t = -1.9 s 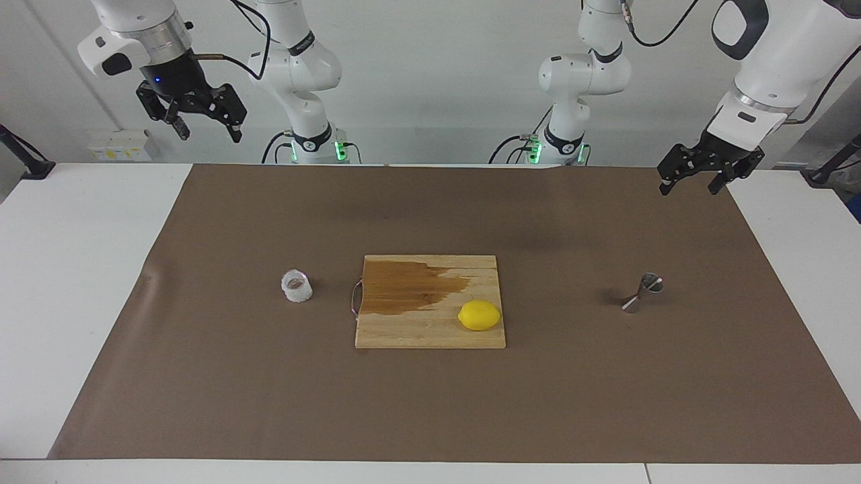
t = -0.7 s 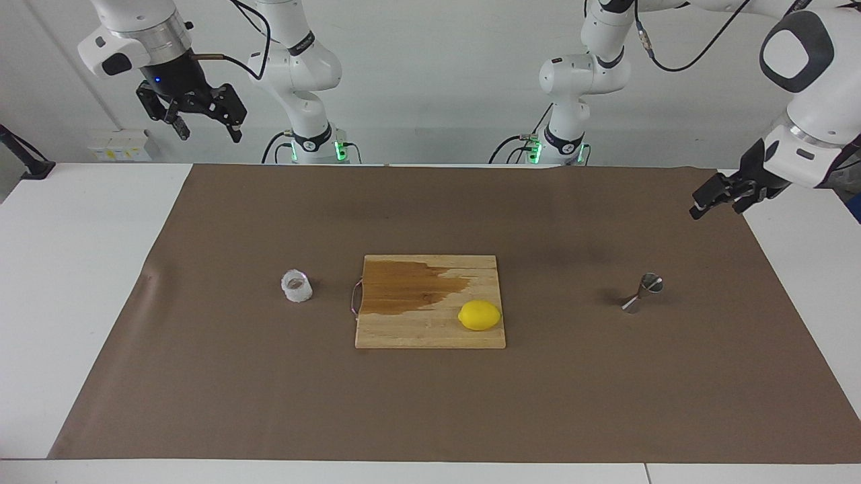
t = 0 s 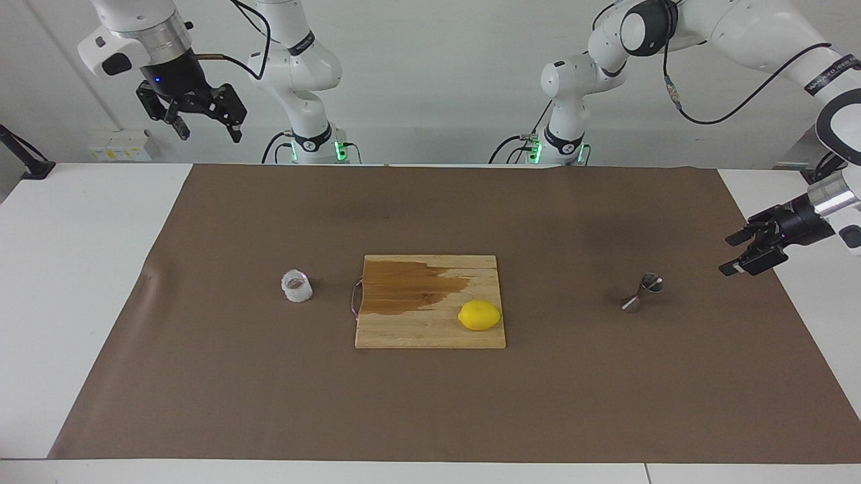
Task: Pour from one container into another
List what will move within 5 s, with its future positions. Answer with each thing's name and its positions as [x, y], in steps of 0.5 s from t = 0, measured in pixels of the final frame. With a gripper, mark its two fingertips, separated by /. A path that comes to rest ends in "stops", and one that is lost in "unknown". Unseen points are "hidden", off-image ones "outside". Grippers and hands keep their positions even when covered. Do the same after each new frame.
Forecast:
robot's left gripper: [727, 272]/[731, 244] [727, 295]/[721, 262] [724, 310]/[711, 276] [711, 314]/[693, 280] [682, 312]/[663, 278] [682, 311]/[662, 277] [665, 313]/[645, 280] [658, 314]/[637, 282] [650, 312]/[628, 281] [648, 312]/[627, 284] [643, 310]/[629, 291]

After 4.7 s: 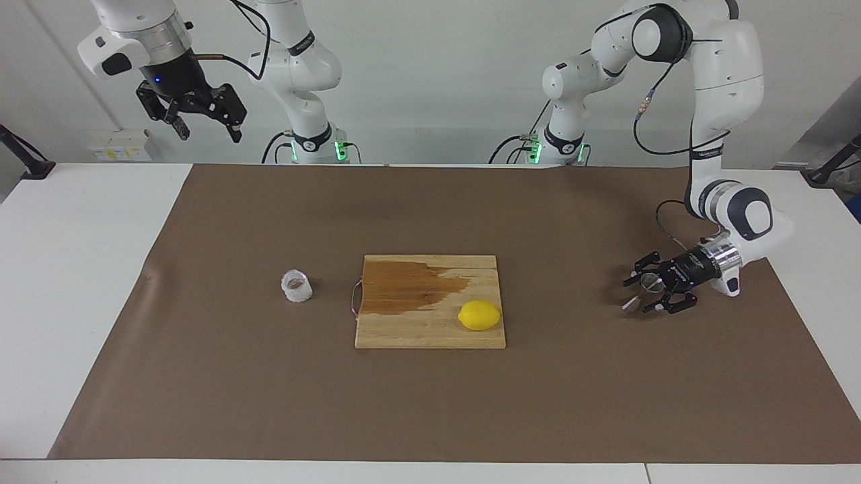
metal jigger: [643, 292] [643, 293] [647, 293] [610, 283] [553, 275] [495, 270] [459, 264] [440, 270] [437, 276] stops
robot's left gripper: [646, 311]/[627, 287] [639, 306]/[632, 297] [642, 306]/[636, 299] [615, 297]/[609, 289] [551, 288]/[546, 280] [485, 284]/[480, 275] [449, 278]/[444, 270] [435, 285]/[430, 278] [434, 288]/[429, 281] [433, 294]/[426, 284] [448, 302]/[427, 274]

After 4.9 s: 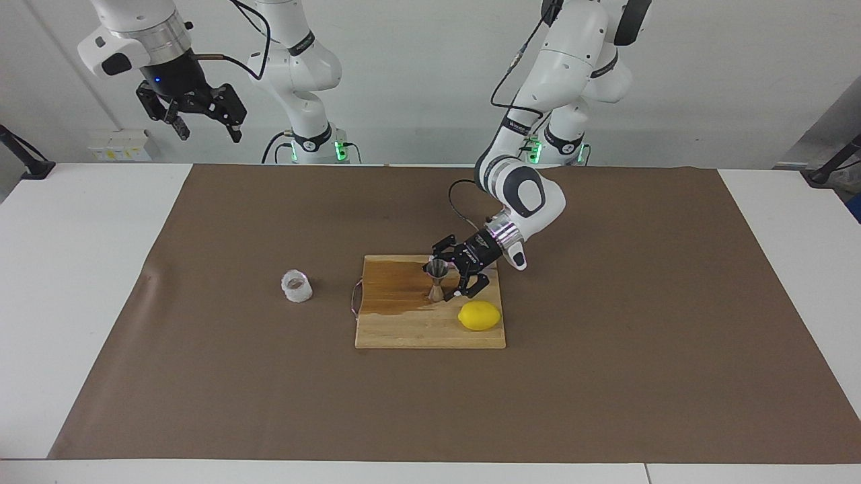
robot's left gripper: [444, 300]/[425, 274] [452, 301]/[433, 274] [456, 293]/[444, 268] [460, 285]/[454, 262] [459, 275]/[462, 256] [488, 270]/[504, 256] [537, 261]/[568, 251] [591, 246]/[632, 247] [620, 203]/[666, 206] [626, 201]/[673, 205] [637, 201]/[683, 204]
robot's right gripper: [188, 136]/[237, 138] [188, 136]/[237, 138] [188, 135]/[237, 138] [183, 136]/[234, 134] [156, 153]/[208, 137] [135, 180]/[186, 159] [156, 212]/[198, 185] [202, 263]/[229, 229] [248, 285]/[267, 250] [279, 298]/[291, 264] [292, 305]/[304, 271]

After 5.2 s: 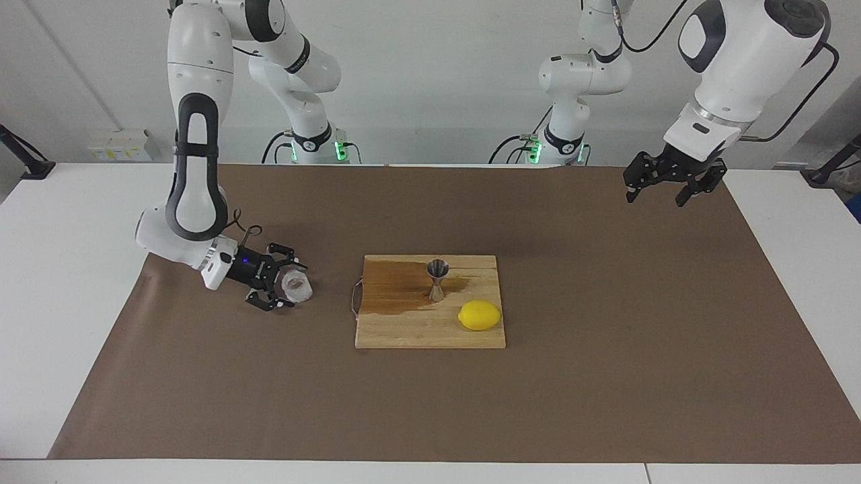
small clear cup: [296, 285] [296, 290] [304, 292] [339, 285] [381, 274] [402, 269] [408, 268] [414, 266] stops
robot's right gripper: [295, 305]/[306, 271] [299, 308]/[306, 289] [306, 308]/[312, 290] [343, 301]/[351, 282] [380, 292]/[387, 274] [401, 287]/[407, 270] [408, 283]/[413, 266] stops

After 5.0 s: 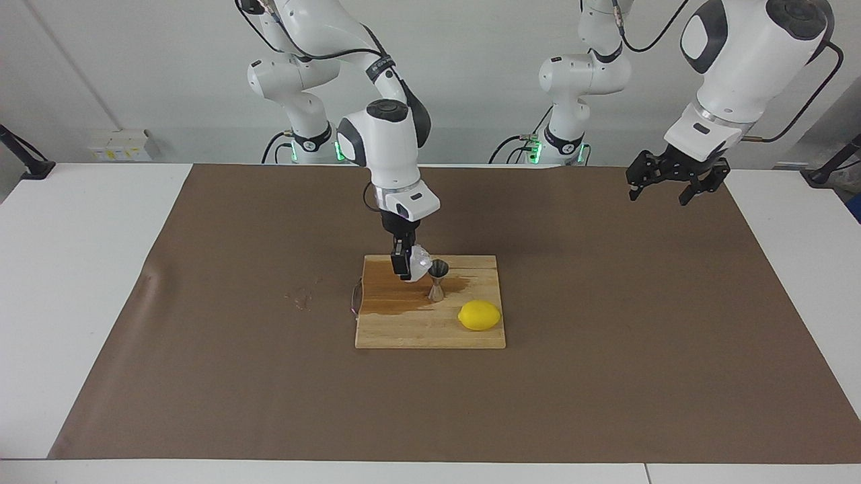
small clear cup: [417, 263] [418, 261] [419, 256] [420, 255] [419, 255] [417, 254] [409, 255] [382, 265] [333, 277] [301, 276] [300, 278]
robot's right gripper: [406, 280]/[410, 266] [406, 277]/[409, 263] [407, 271]/[411, 258] [407, 272]/[411, 258] [407, 271]/[411, 258] [406, 271]/[412, 258] [398, 269]/[407, 255] [376, 283]/[387, 265] [332, 296]/[342, 278] [296, 290]/[304, 274] [302, 294]/[310, 278]

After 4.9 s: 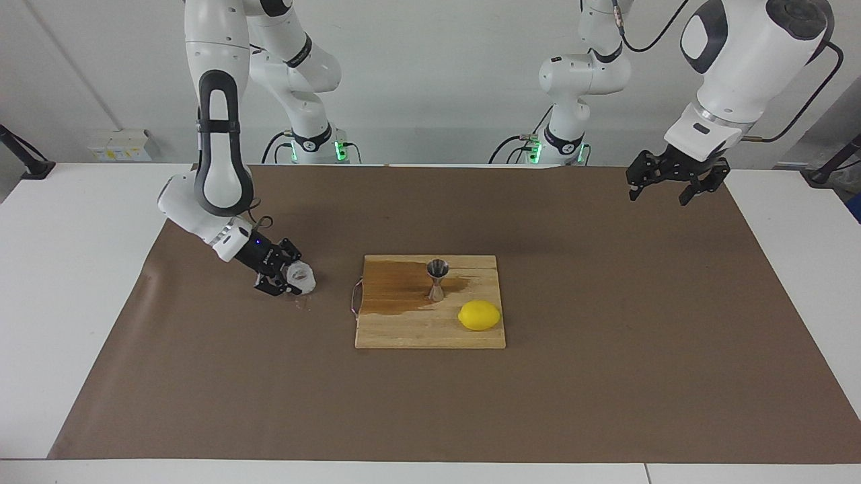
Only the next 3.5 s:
robot's right gripper: [302, 293]/[309, 277] [298, 298]/[309, 274] [283, 291]/[300, 261] [282, 277]/[304, 246] [259, 263]/[292, 241] [246, 225]/[284, 223] [241, 168]/[286, 170] [218, 161]/[266, 163]

